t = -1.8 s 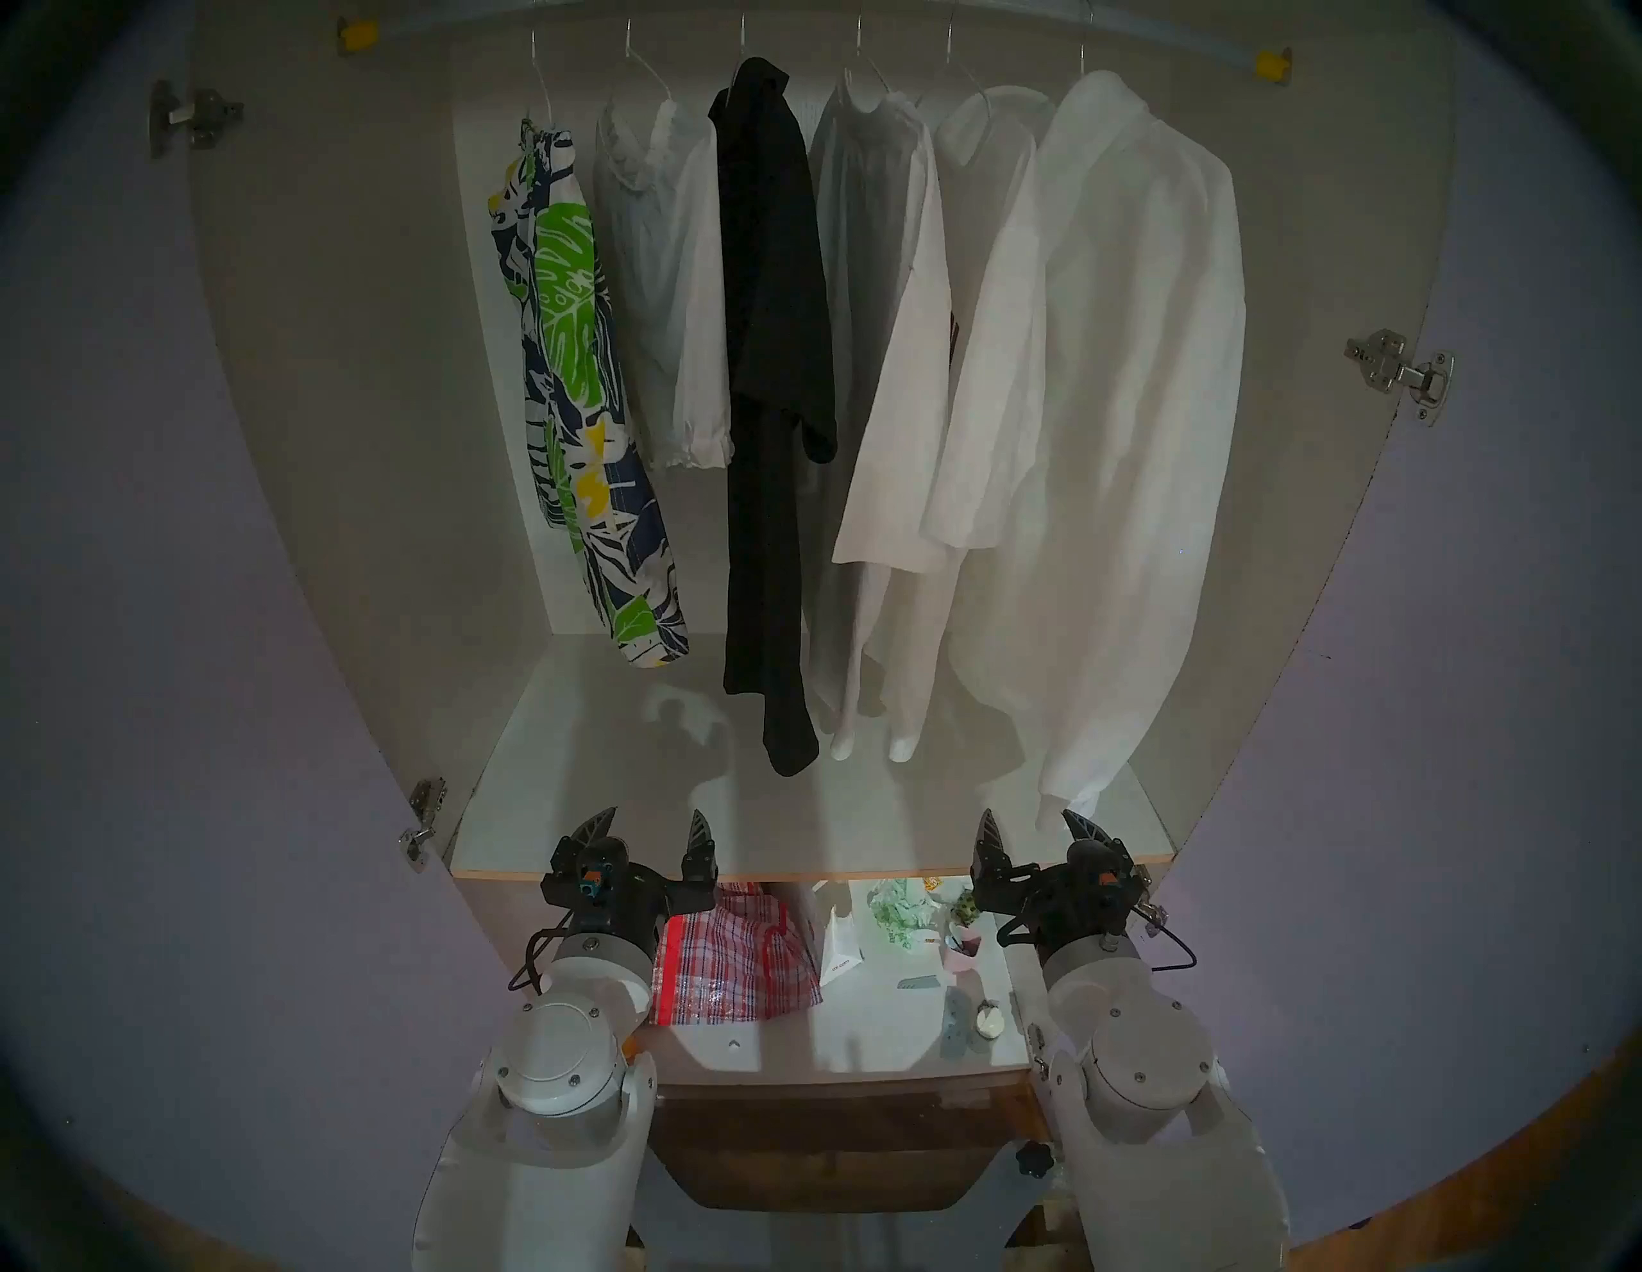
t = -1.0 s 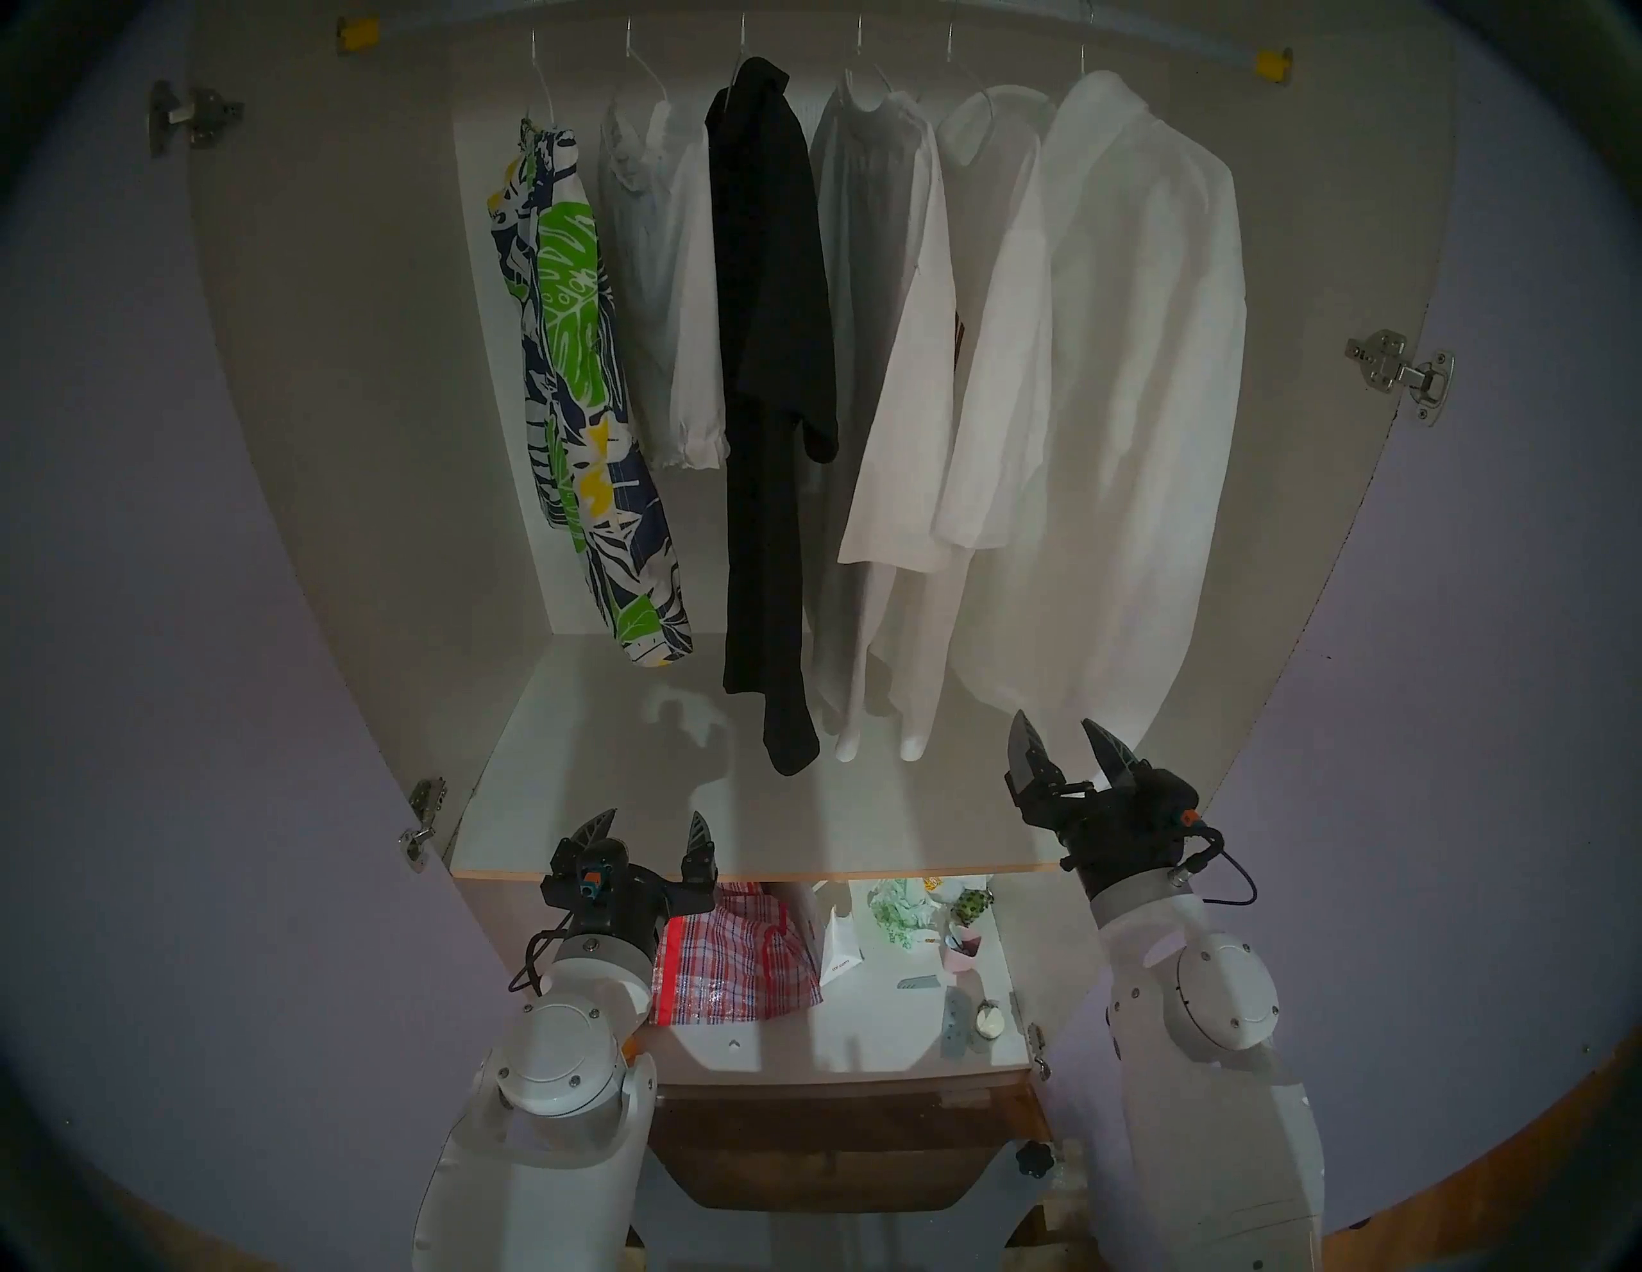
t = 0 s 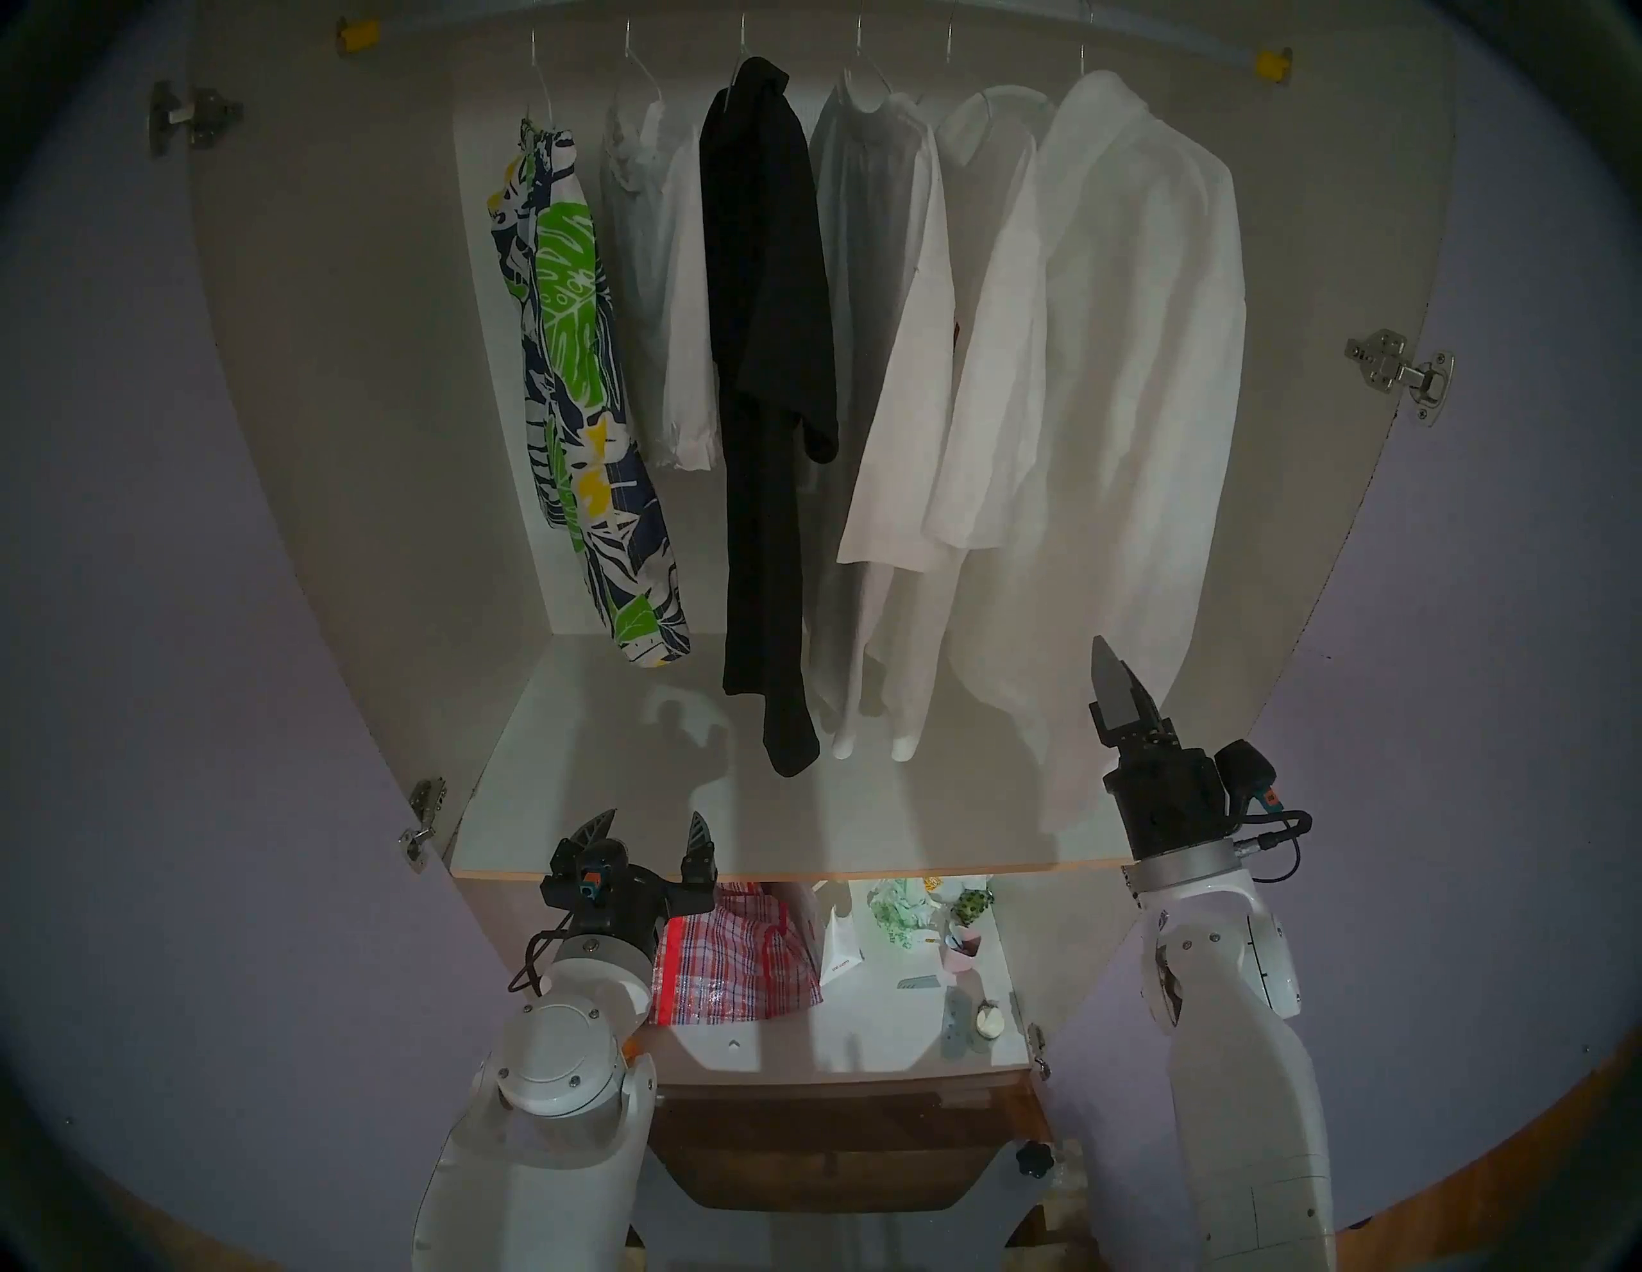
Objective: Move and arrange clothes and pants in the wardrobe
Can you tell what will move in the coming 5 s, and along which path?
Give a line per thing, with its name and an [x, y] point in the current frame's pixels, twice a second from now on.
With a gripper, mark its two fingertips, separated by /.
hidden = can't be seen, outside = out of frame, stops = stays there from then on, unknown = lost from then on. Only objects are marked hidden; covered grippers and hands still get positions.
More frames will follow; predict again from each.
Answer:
white long-sleeved shirt: [1111, 431] [1111, 431] [1111, 431] [1111, 431] [1111, 431] [1110, 431] [1109, 431] [1108, 431] [1077, 431] [1075, 431] [1056, 431]
robot's right gripper: [1119, 661]/[1097, 639] [1148, 635]/[1141, 607] [1196, 601]/[1198, 568] [1252, 557]/[1269, 523] [1272, 537]/[1293, 503] [1254, 522]/[1290, 484] [1219, 532]/[1248, 482] [1160, 511]/[1184, 458] [1110, 509]/[1121, 455] [1066, 466]/[1066, 411] [1078, 384]/[1077, 328]

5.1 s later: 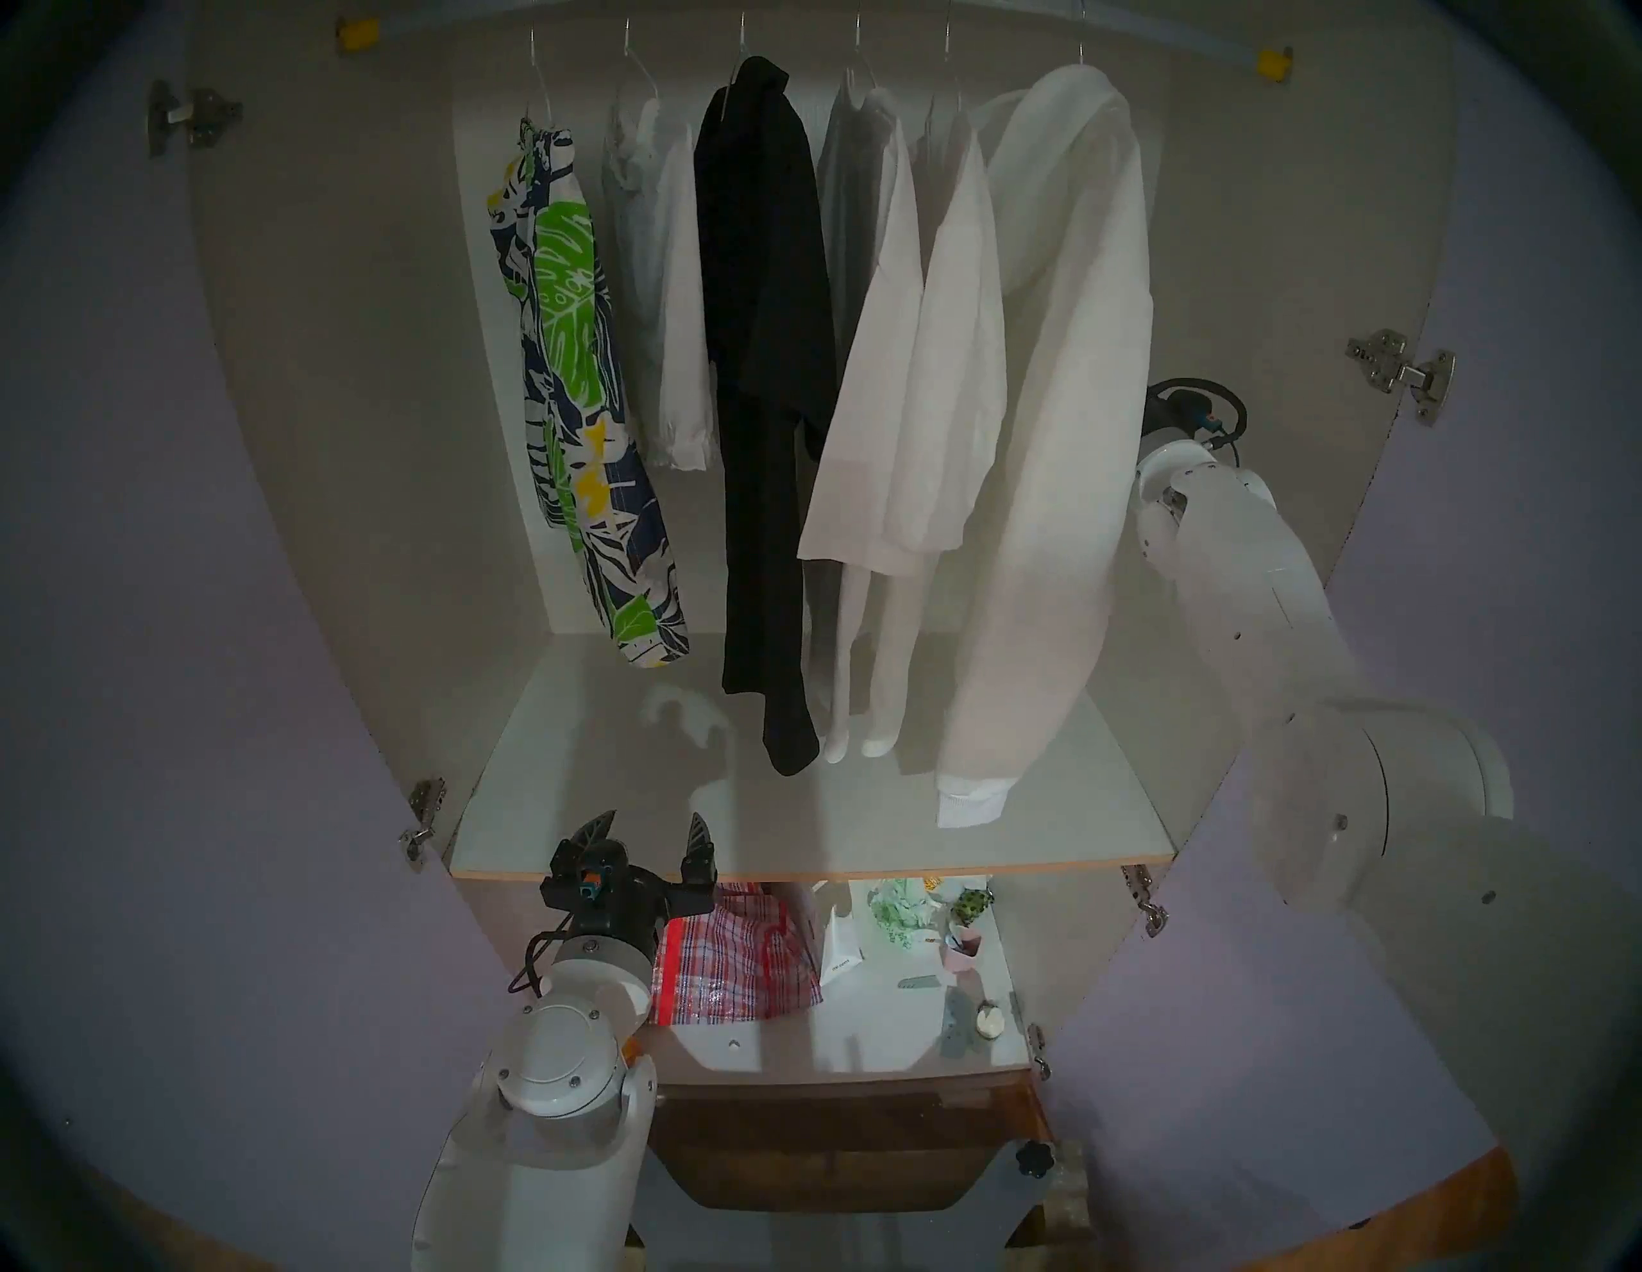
leaf-print shorts: [582, 397] [582, 397] [582, 397] [581, 397] [569, 399] [482, 400] [452, 402] [457, 404] [455, 404] [476, 403] [486, 405]
light gray shorts: [665, 285] [665, 285] [665, 285] [663, 285] [625, 285] hidden hidden hidden hidden [490, 303] [498, 302]
black T-shirt: [772, 397] [767, 397] [762, 397] [720, 399] [646, 402] [516, 415] [480, 414] [482, 408] [480, 405] [514, 399] [528, 399]
white T-shirt: [859, 408] [842, 410] [829, 410] [766, 412] [677, 411] [546, 415] [511, 412] [517, 406] [521, 404] [553, 403] [565, 403]
white T-shirt: [939, 403] [924, 405] [900, 405] [811, 407] [704, 406] [571, 408] [533, 406] [540, 401] [547, 400] [579, 400] [591, 401]
white long-sleeved shirt: [1052, 431] [1034, 431] [993, 431] [888, 423] [782, 416] [667, 407] [624, 403] [626, 404] [638, 405] [673, 405] [685, 406]
robot's right gripper: [1082, 381]/[1080, 324] [1092, 323]/[1086, 262] [984, 355]/[969, 295] [864, 354]/[841, 294] [737, 361]/[707, 299] [597, 366]/[555, 299] [588, 386]/[544, 323] [586, 407]/[536, 348] [640, 390]/[596, 341] [724, 406]/[671, 389] [880, 469]/[825, 454]

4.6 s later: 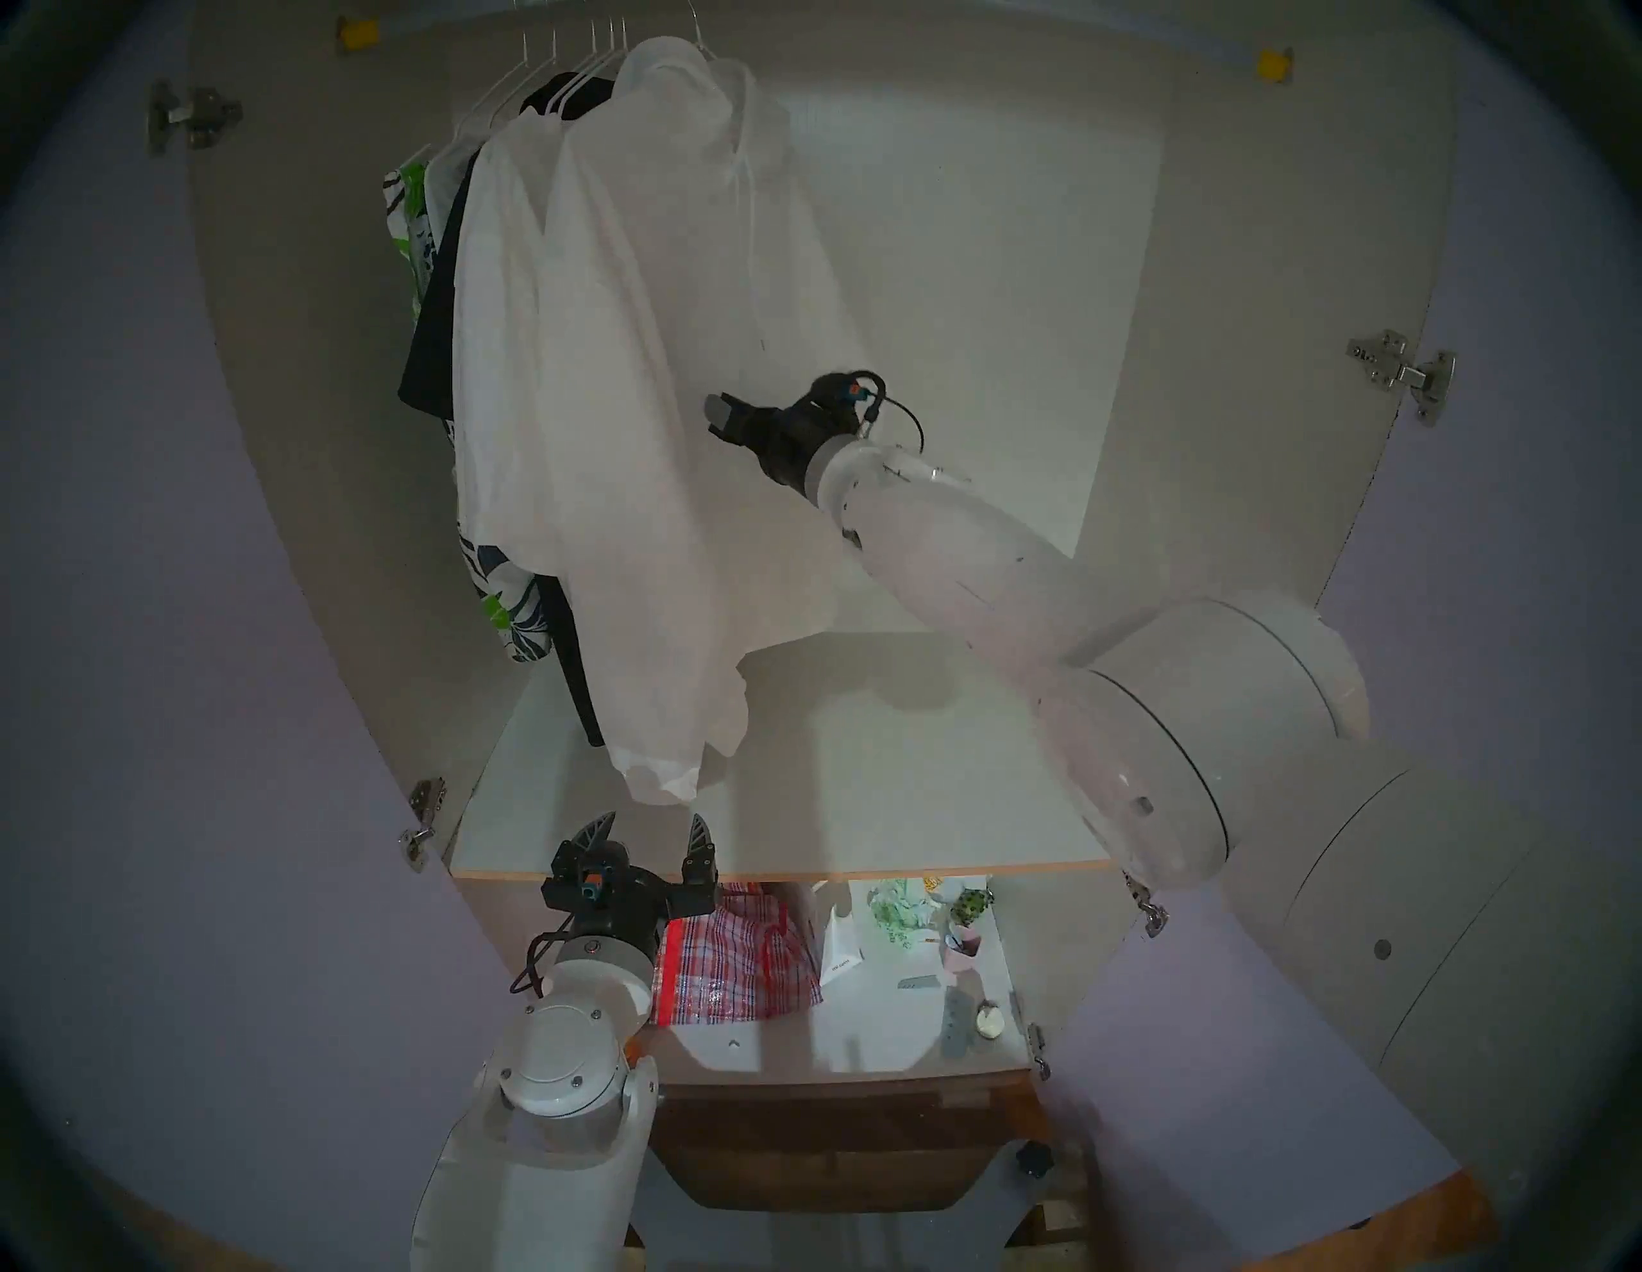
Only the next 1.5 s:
robot's right gripper: [760, 414]/[705, 396] [891, 471]/[836, 458] [940, 529]/[885, 521] [960, 665]/[906, 658]

